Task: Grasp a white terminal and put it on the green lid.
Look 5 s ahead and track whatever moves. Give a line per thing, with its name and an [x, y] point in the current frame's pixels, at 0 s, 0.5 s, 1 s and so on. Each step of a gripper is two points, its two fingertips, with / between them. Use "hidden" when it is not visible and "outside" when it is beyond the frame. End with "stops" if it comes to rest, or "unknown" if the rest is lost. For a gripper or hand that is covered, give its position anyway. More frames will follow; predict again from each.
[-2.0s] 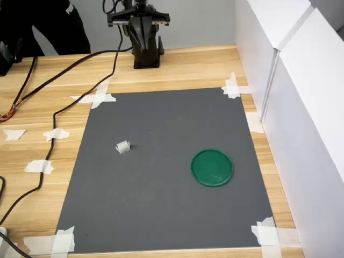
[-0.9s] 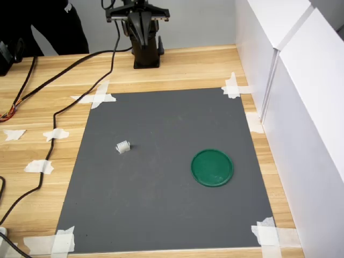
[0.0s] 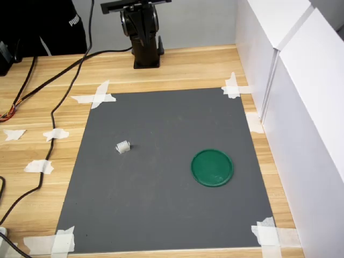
gripper: [145, 46]/[145, 46] [146, 44]/[126, 50] [139, 53]/[108, 64] [134, 85]/[104, 98] [134, 120]/[106, 135] [142, 123]/[117, 138] [141, 125]/[116, 140] [114, 123]/[85, 137] [121, 134]/[93, 150] [121, 137]/[95, 153] [134, 122]/[105, 137]

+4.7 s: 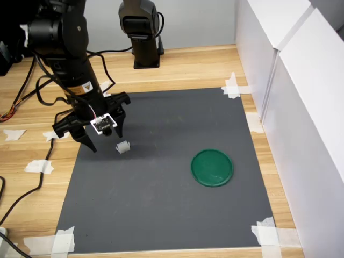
white terminal: [123, 147] [123, 147] [123, 147] [128, 144] [153, 130] [179, 116] [200, 127] [209, 157] [208, 161] stops
gripper: [121, 133]/[93, 149] [132, 122]/[104, 137] [132, 133]/[106, 147] [134, 140]/[109, 154] [128, 142]/[116, 149] [154, 108]/[140, 117] [208, 124]/[199, 136] [213, 152]/[206, 163] [210, 154]/[203, 166] [212, 149]/[200, 168] [188, 80]/[170, 85]

